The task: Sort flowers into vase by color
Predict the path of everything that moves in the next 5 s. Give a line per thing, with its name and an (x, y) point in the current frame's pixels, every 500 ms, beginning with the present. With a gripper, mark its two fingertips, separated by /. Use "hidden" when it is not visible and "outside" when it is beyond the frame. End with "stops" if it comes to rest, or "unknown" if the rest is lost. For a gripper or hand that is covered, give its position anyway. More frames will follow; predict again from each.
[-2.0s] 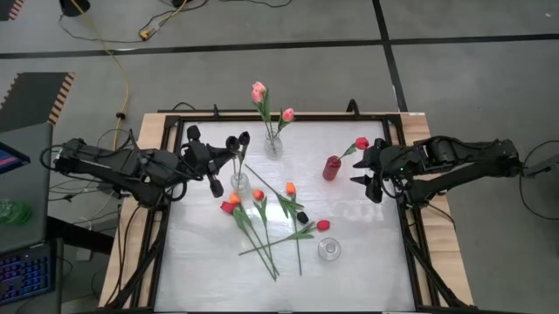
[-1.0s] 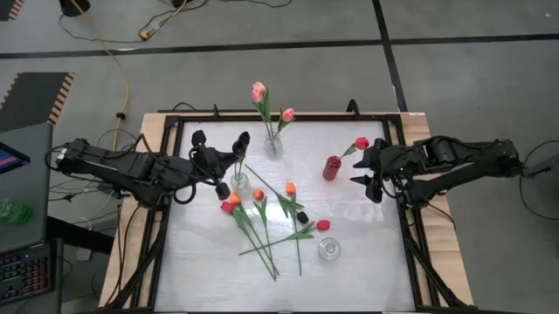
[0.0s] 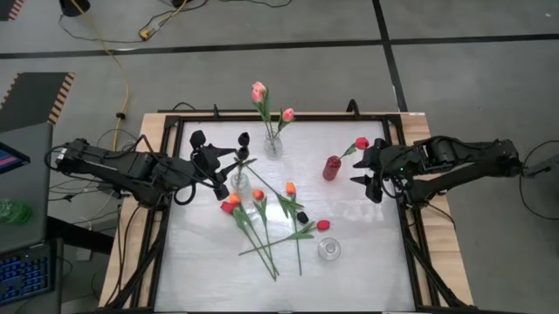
red tulip: (295, 236) (295, 236) (295, 236) (295, 236) (295, 236) (295, 236) (295, 236) (297, 236) (312, 222) (328, 204) (341, 184)
robot's left gripper: (236, 150)/(241, 160) (242, 165)/(244, 176) (242, 197)/(243, 207) (266, 218)/(268, 228) (286, 219)/(288, 229) (291, 227)/(292, 236) (291, 233)/(292, 241) (293, 236)/(293, 237) (304, 228)/(304, 228) (331, 201)/(331, 201) (344, 178)/(344, 179)
robot's right gripper: (351, 179)/(354, 167) (351, 179)/(354, 167) (351, 179)/(354, 167) (351, 179)/(353, 167) (351, 179)/(353, 167) (351, 179)/(353, 167) (351, 179)/(354, 167) (350, 179)/(353, 167) (359, 173)/(361, 161) (366, 171)/(368, 159) (372, 168)/(373, 156)

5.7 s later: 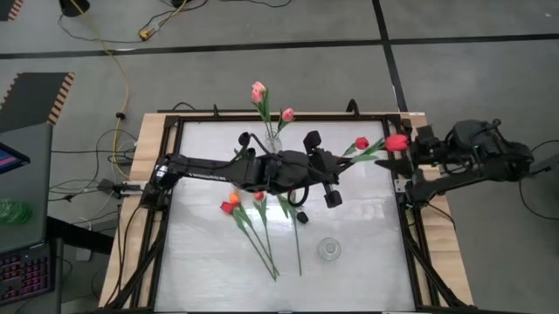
red tulip: (360, 156) (357, 155) (355, 154) (357, 152) (358, 150) (361, 147) (366, 140) (358, 141) (355, 141) (355, 141) (350, 140)
red tulip: (351, 151) (351, 151) (351, 151) (351, 151) (351, 151) (351, 151) (351, 151) (345, 144) stops
robot's left gripper: (352, 160)/(352, 160) (352, 158)/(352, 159) (352, 158)/(352, 159) (326, 166)/(328, 176) (293, 192)/(294, 201) (274, 199)/(275, 207) stops
robot's right gripper: (373, 162)/(371, 148) (354, 164)/(353, 148) (353, 157)/(352, 154) (352, 161)/(352, 159) (350, 155)/(350, 154) (353, 147)/(353, 146) (361, 139)/(362, 138) (355, 139)/(356, 138) (354, 140)/(355, 139) (354, 140)/(355, 139) (345, 140)/(346, 138)

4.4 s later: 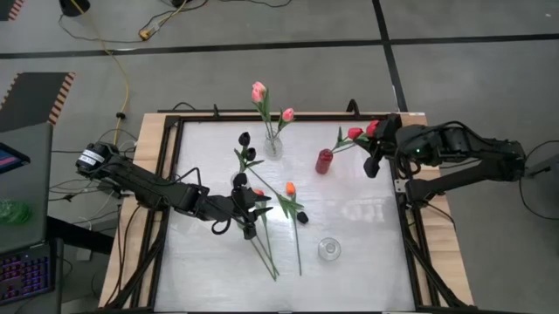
red tulip: (355, 141) (352, 140) (344, 140) (342, 140) (338, 144) stops
robot's left gripper: (271, 199)/(273, 207) (271, 199)/(273, 207) (271, 199)/(273, 207) (271, 199)/(273, 207) (271, 199)/(273, 207) (271, 204)/(272, 211) (256, 211)/(259, 217) (239, 218)/(244, 220) (233, 222)/(239, 223) (238, 225)/(244, 226) (240, 225)/(246, 225)
robot's right gripper: (354, 140)/(355, 139) (347, 140)/(348, 138) (339, 139)/(341, 138) (337, 138)/(339, 135) (337, 143)/(344, 133) (347, 135)/(354, 124) (346, 160)/(350, 146) (336, 181)/(338, 167) (328, 186)/(330, 172) stops

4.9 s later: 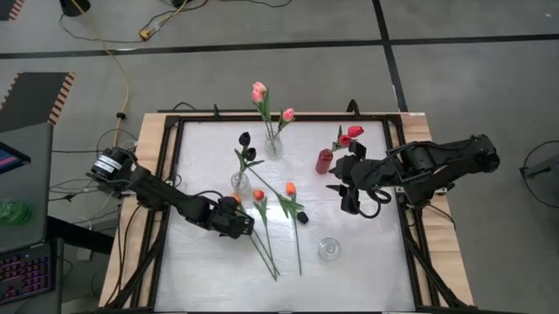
red tulip: (246, 234) (247, 234) (246, 235) (239, 237) (237, 236) (253, 212) (262, 197) stops
orange tulip: (251, 227) (252, 227) (253, 227) (259, 224) stops
robot's left gripper: (240, 225)/(246, 226) (241, 224)/(247, 223) (243, 223)/(244, 223) (241, 224)/(241, 224) (240, 231)/(240, 231) (263, 211)/(263, 211) (272, 193)/(272, 193) (275, 190)/(275, 190) stops
robot's right gripper: (328, 186)/(330, 172) (328, 186)/(330, 172) (328, 186)/(330, 172) (328, 186)/(330, 172) (328, 185)/(331, 172) (318, 191)/(320, 177) (304, 191)/(305, 176) (285, 202)/(287, 188) (277, 202)/(279, 188) (273, 197)/(274, 192) (275, 196)/(275, 195)

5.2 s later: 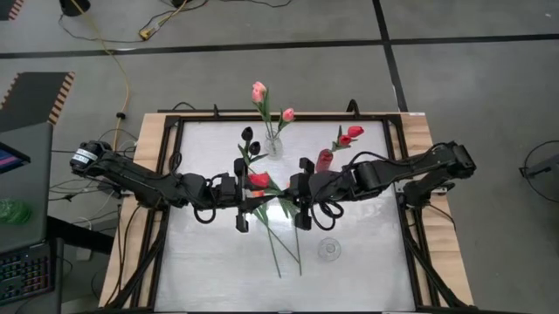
red tulip: (266, 194) (312, 168) (325, 160) (329, 156) (331, 151) (332, 146) (332, 144) (332, 142) (333, 143) (332, 154) (335, 152)
robot's right gripper: (279, 195)/(279, 194) (312, 176)/(312, 175) (325, 158)/(325, 157) (325, 151)/(326, 150) (325, 147)/(326, 147) (327, 142)/(327, 141) (327, 141)/(328, 140) (327, 140)/(329, 138) (325, 142)/(331, 136) (325, 145)/(332, 138) (327, 147)/(334, 139)

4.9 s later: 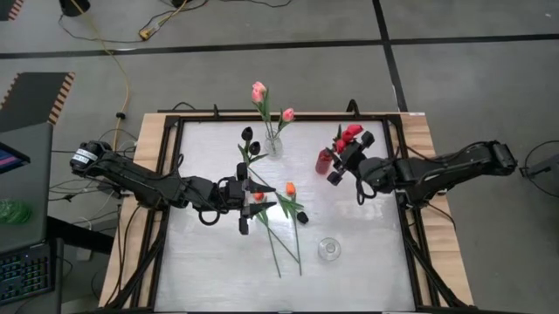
robot's left gripper: (276, 191)/(277, 202) (276, 191)/(277, 202) (276, 191)/(277, 202) (276, 191)/(277, 203) (274, 195)/(275, 205) (262, 202)/(266, 207) (249, 206)/(256, 206) (251, 215)/(258, 214) (254, 213)/(261, 211) (257, 212)/(257, 212) (257, 215)/(257, 215)
robot's right gripper: (327, 147)/(334, 140) (330, 150)/(337, 142) (332, 152)/(339, 145) (342, 166)/(347, 157) (345, 187)/(349, 179) stops

